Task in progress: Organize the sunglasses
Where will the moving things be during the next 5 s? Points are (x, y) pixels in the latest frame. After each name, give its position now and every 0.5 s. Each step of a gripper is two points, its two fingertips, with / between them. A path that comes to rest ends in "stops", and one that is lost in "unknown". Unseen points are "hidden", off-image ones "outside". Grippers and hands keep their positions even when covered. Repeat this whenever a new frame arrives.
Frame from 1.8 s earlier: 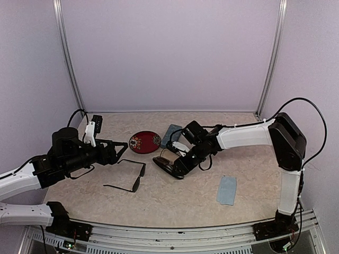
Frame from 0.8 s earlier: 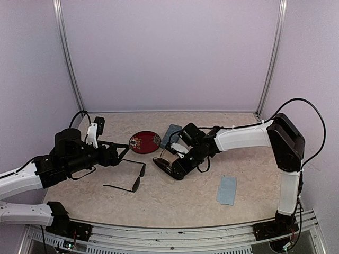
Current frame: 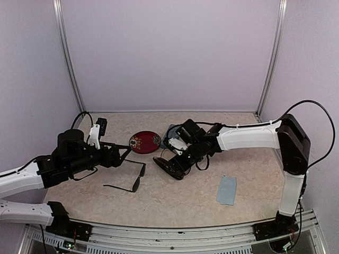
robot's left gripper: (115, 146)/(130, 148) (116, 146)/(131, 149) (116, 146)/(131, 148) (116, 146)/(130, 149) (117, 149)/(132, 152) (146, 166)/(160, 170) (164, 171)/(175, 172) (162, 172)/(172, 172) (162, 170)/(172, 170) (161, 170)/(172, 169) (160, 169)/(172, 167)
robot's right gripper: (169, 172)/(180, 164) (167, 178)/(179, 167) (169, 178)/(178, 170) (169, 179)/(179, 170) (169, 173)/(184, 160) (179, 162)/(192, 154) (180, 159)/(187, 155) (179, 164)/(185, 161) (178, 162)/(183, 160) stops

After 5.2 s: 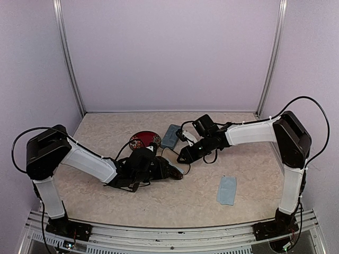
black glasses case: (171, 165) (172, 164) (172, 164) (171, 164) (169, 165) (168, 166) (167, 167) (168, 168) (170, 166) (171, 164) (174, 184)
robot's left gripper: (161, 170)/(172, 168) (163, 169)/(173, 168) (164, 168)/(173, 167) (163, 168)/(173, 167) (163, 169)/(173, 168) (161, 174)/(171, 173) (162, 175)/(171, 174) (164, 173)/(173, 173) (167, 171)/(176, 172) (167, 165)/(176, 166) (174, 161)/(184, 161)
robot's right gripper: (178, 161)/(183, 159) (180, 161)/(183, 159) (179, 162)/(182, 160) (177, 163)/(180, 162) (175, 164)/(178, 163) (172, 164)/(175, 163) (172, 164)/(175, 164) (172, 167)/(174, 166) (171, 169)/(175, 167) (172, 164)/(177, 162) (181, 175)/(186, 172)

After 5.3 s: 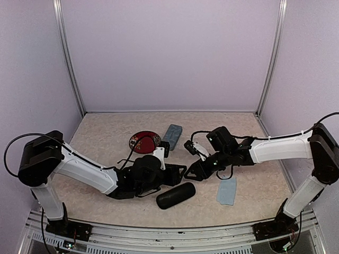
black glasses case: (176, 196) (176, 195) (176, 195) (172, 197) (171, 196) (171, 196) (172, 197) (178, 189) (194, 171) (208, 156) (208, 156)
robot's left gripper: (174, 167)/(186, 168) (152, 160)/(167, 161) (127, 157)/(144, 156) (122, 155)/(139, 154) (117, 153)/(135, 152) (110, 151)/(130, 149) (110, 155)/(129, 153) (111, 156)/(130, 155) (110, 156)/(129, 155) (115, 151)/(134, 150) (144, 140)/(165, 143)
robot's right gripper: (185, 177)/(190, 172) (182, 189)/(192, 179) (177, 201)/(187, 192) (168, 215)/(178, 205) (171, 207)/(182, 194) (172, 199)/(182, 178) (175, 206)/(178, 183) (179, 196)/(182, 183) (203, 163)/(211, 154) (205, 164)/(217, 152) (204, 151)/(218, 141)

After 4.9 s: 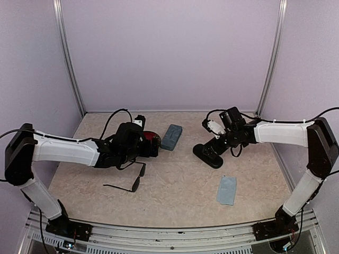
blue-grey glasses case with green lining: (171, 137) (171, 137) (171, 137) (172, 137) (174, 139) (174, 142) (174, 153) (178, 175) (180, 179) (181, 182) (186, 184)
robot's left gripper: (138, 141)/(159, 143) (161, 131)/(180, 136) (162, 135)/(179, 140) (165, 135)/(181, 141) (168, 139)/(179, 144) (165, 143)/(177, 149) (163, 156)/(175, 164) (166, 178)/(178, 186) (169, 181)/(183, 188) (162, 186)/(181, 195) (188, 199)/(203, 213)
robot's right gripper: (204, 152)/(218, 141) (205, 153)/(220, 144) (205, 156)/(219, 148) (203, 157)/(218, 149) (203, 161)/(217, 152) (203, 157)/(218, 148) (202, 166)/(214, 157) (199, 175)/(211, 166) (198, 181)/(211, 173) (199, 182)/(211, 175) (200, 179)/(215, 171)

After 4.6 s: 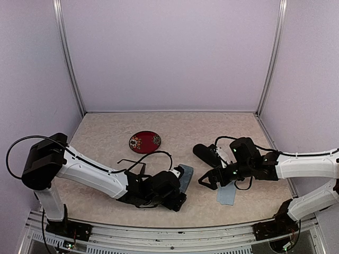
blue-grey glasses case with green lining: (182, 183) (188, 184) (191, 186) (191, 186) (191, 186) (191, 186) (189, 183) (186, 177) (182, 174) (177, 179) (173, 186)
robot's left gripper: (168, 190)/(185, 200) (181, 200)/(197, 215) (149, 186)/(168, 198) (147, 185)/(168, 197) (149, 186)/(169, 198) (149, 187)/(169, 199) (149, 187)/(169, 199) (146, 184)/(167, 195) (140, 172)/(157, 181) (143, 170)/(154, 184) (153, 178)/(156, 198)
robot's right gripper: (199, 182)/(212, 174) (199, 182)/(215, 175) (182, 194)/(200, 185) (182, 197)/(200, 188) (182, 195)/(200, 186) (183, 195)/(200, 186) (184, 195)/(199, 187) (188, 190)/(202, 183) (186, 183)/(194, 172) (185, 189)/(188, 176) (183, 195)/(182, 181)

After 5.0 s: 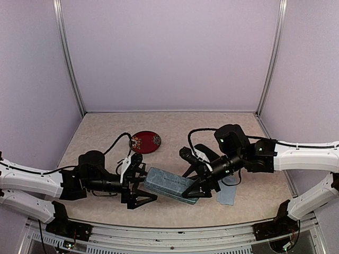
blue-grey glasses case with green lining: (173, 186) (172, 189) (172, 190) (171, 189) (170, 188) (170, 188) (170, 190) (171, 194) (171, 196) (170, 198) (168, 193)
robot's left gripper: (153, 177)/(156, 197) (158, 180)/(157, 201) (161, 184)/(158, 201) (159, 183)/(158, 198) (159, 182)/(157, 197) (159, 182)/(158, 196) (158, 186)/(158, 199) (158, 189)/(157, 206) (159, 193)/(157, 211) (155, 198)/(153, 215) (154, 194)/(154, 210)
robot's right gripper: (183, 195)/(182, 181) (183, 198)/(181, 184) (183, 199)/(180, 185) (183, 198)/(179, 184) (182, 197)/(178, 183) (174, 198)/(174, 181) (174, 198)/(173, 186) (176, 193)/(174, 187) (178, 191)/(176, 189) (182, 182)/(185, 183) (188, 167)/(193, 159)

